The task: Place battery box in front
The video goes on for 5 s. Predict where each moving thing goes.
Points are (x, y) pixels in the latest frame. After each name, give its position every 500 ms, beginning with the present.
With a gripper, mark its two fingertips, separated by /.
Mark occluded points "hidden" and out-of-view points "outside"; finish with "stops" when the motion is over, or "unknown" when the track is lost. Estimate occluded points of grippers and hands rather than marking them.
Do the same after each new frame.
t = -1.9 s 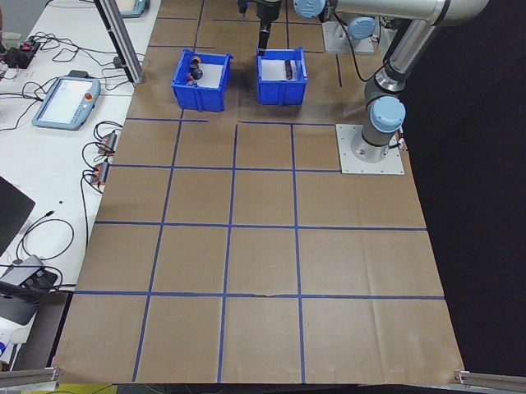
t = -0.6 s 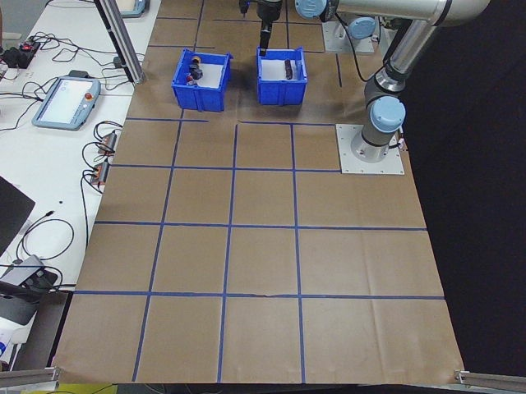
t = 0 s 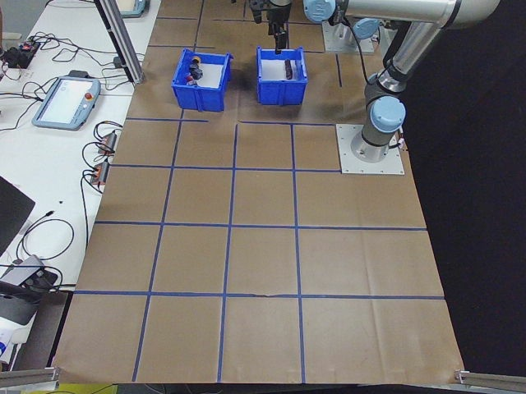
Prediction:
blue bin with red and yellow buttons: (201, 80) (201, 80) (201, 80) (201, 80) (200, 79) (196, 76) (191, 73) (183, 46) (181, 12) (204, 3) (230, 3)
blue bin with dark batteries: (281, 76) (281, 76) (281, 76) (281, 76) (281, 76) (281, 76) (281, 76) (274, 75) (258, 73) (230, 71) (206, 66)
left gripper: outside outside (206, 47)/(228, 49) (210, 62)/(232, 63) (212, 69)/(232, 70) (211, 66)/(225, 67) (209, 63)/(217, 64) outside outside outside outside
right gripper: (278, 53)/(284, 47) (285, 58)/(301, 56) (293, 64)/(316, 64) (295, 71)/(317, 71) (297, 75)/(315, 75) (296, 76)/(310, 76) (296, 76)/(305, 76) (292, 74)/(299, 74) (279, 70)/(286, 71) (251, 67)/(257, 68) (225, 63)/(232, 64)

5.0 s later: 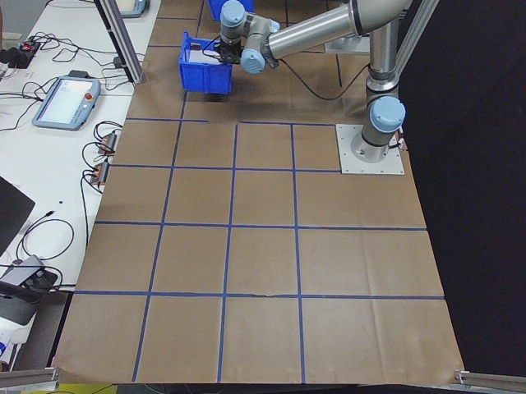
blue bin with red and yellow buttons: (229, 3) (239, 3) (251, 8) (263, 14) (272, 23) (277, 35) (277, 47) (278, 59) (278, 65) stops
right gripper: (225, 63)/(232, 64) (222, 63)/(230, 64) (223, 60)/(236, 63) (225, 57)/(243, 62) (234, 55)/(249, 57) (254, 57)/(254, 48) (254, 56)/(256, 47) stops

